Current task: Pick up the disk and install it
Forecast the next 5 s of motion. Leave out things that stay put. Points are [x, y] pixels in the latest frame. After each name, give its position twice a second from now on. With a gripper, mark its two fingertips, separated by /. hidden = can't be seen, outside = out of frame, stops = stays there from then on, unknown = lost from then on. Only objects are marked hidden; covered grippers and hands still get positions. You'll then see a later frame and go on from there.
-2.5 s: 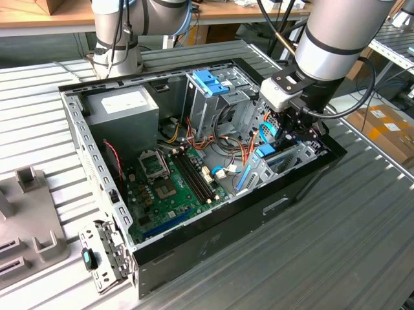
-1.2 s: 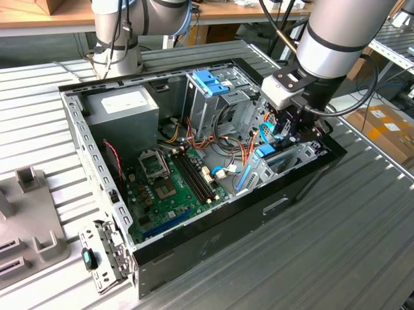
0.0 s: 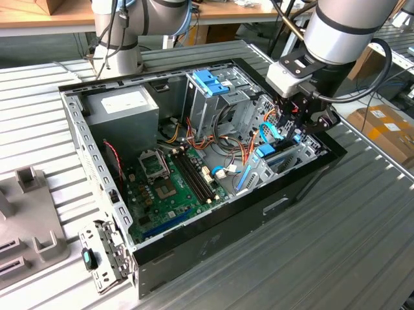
gripper: [283, 124]/[292, 134] [283, 124]/[292, 134] [283, 123]/[293, 133] [284, 123]/[293, 133] [284, 123]/[293, 133] [284, 123]/[293, 133] [284, 126]/[293, 135] [279, 130]/[289, 139] [277, 131]/[287, 141] [281, 129]/[290, 138] [281, 128]/[290, 137]

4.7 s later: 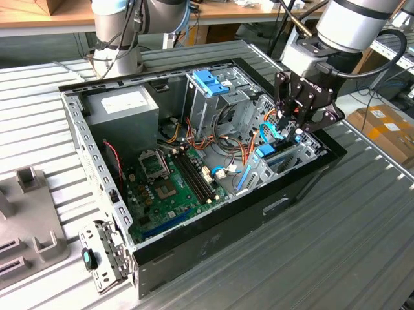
gripper: [281, 129]/[291, 138] [280, 128]/[290, 137] [280, 128]/[290, 137] [280, 127]/[289, 136] [276, 123]/[285, 131] [273, 119]/[282, 128] [274, 117]/[283, 126] [277, 116]/[286, 124] [279, 114]/[288, 123] stops

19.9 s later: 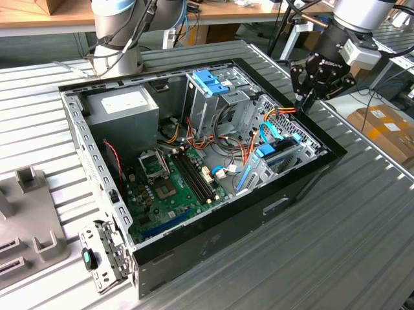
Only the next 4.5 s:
gripper: [298, 107]/[305, 109] [298, 107]/[305, 109] [300, 108]/[303, 108] [300, 108]/[303, 108] [301, 107]/[303, 107] [301, 105]/[304, 106] [301, 105]/[304, 106] [299, 106]/[302, 107] [296, 107]/[299, 108] [293, 108]/[296, 109]

